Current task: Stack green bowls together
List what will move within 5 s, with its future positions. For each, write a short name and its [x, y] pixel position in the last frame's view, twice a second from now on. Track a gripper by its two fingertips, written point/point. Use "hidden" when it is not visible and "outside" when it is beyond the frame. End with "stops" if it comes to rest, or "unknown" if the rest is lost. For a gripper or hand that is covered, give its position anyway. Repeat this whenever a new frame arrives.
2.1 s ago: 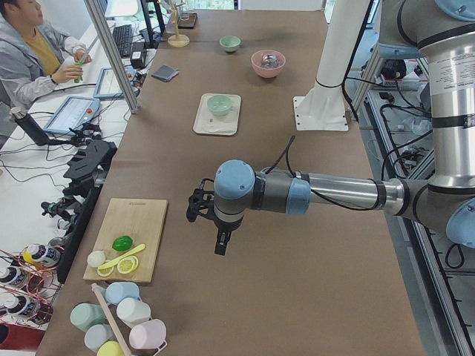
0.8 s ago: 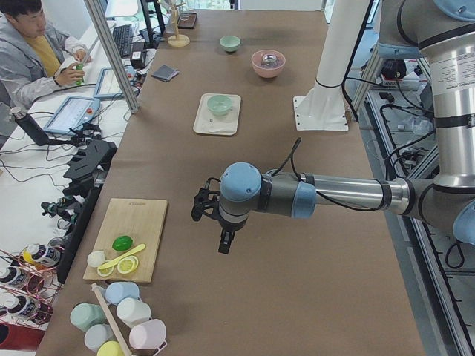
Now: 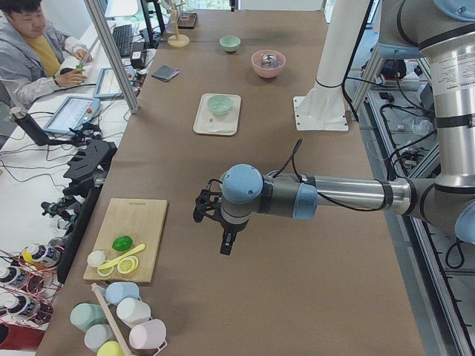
green bowl: [230, 44] [230, 44] [230, 44] [230, 44] [230, 44] [228, 44] [225, 44] [223, 54] [222, 72] [221, 90] [220, 96]
left gripper: [225, 254]/[226, 250] [226, 255]/[228, 250] [227, 255]/[229, 251] [228, 255]/[229, 251] [228, 255]/[230, 251] [229, 251]/[230, 247] [229, 247]/[229, 242] [228, 238]/[229, 233] [228, 227]/[228, 222] [227, 216]/[228, 210] [229, 211]/[229, 204]
right gripper: [232, 12]/[232, 10] [232, 21]/[232, 19] [231, 31]/[231, 28] [231, 35]/[231, 32] [231, 40]/[231, 36] [228, 41]/[228, 38] [225, 41]/[225, 38] [224, 52]/[224, 49] [225, 69]/[225, 66] [225, 87]/[226, 84] [223, 86]/[225, 83]

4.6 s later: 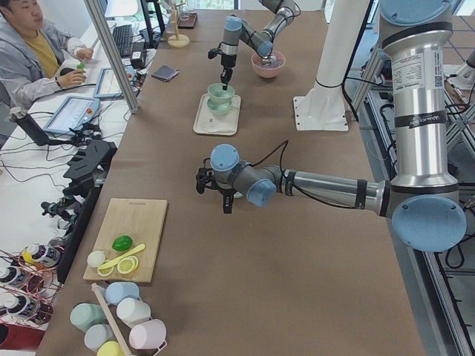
green bowl: [234, 187] [234, 187] [234, 187] [234, 187] [229, 157] [223, 126] [218, 95] [218, 90] [220, 88] [219, 91] [219, 95]
left gripper: [227, 214]/[228, 208] [229, 210]/[230, 204] [231, 207]/[231, 199] [233, 204]/[233, 195] [229, 171]/[229, 164] [224, 135]/[224, 130] [221, 102]/[221, 99] [223, 99]/[223, 95] [224, 97]/[224, 94] [223, 112]/[224, 108] [223, 128]/[224, 124]
right gripper: [225, 90]/[226, 87] [222, 85]/[225, 82] [220, 80]/[225, 77] [217, 75]/[225, 72] [218, 66]/[225, 64] [219, 57]/[225, 56] [221, 49]/[225, 48] [224, 47]/[227, 45] [226, 45]/[229, 42] [228, 41]/[230, 39] [229, 38]/[231, 35]

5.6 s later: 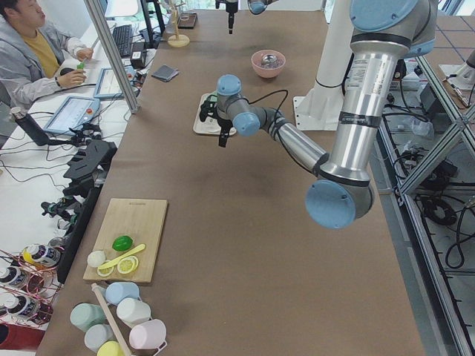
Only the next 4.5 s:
left gripper: [222, 147]/[223, 142] [217, 202]/[220, 199] [216, 242]/[220, 239] [222, 251]/[226, 248] [228, 259]/[232, 256] [228, 259]/[232, 256] [227, 258]/[231, 255] [225, 257]/[230, 254] [221, 257]/[225, 253] [217, 257]/[222, 253]
right gripper: [230, 34]/[232, 31] [232, 23]/[233, 21] [234, 16]/[234, 14] [233, 14]/[233, 12] [232, 13]/[232, 11] [231, 13]/[232, 10] [231, 13]/[232, 10] [231, 13]/[232, 10] [234, 12]/[235, 10] [236, 12]/[237, 10]

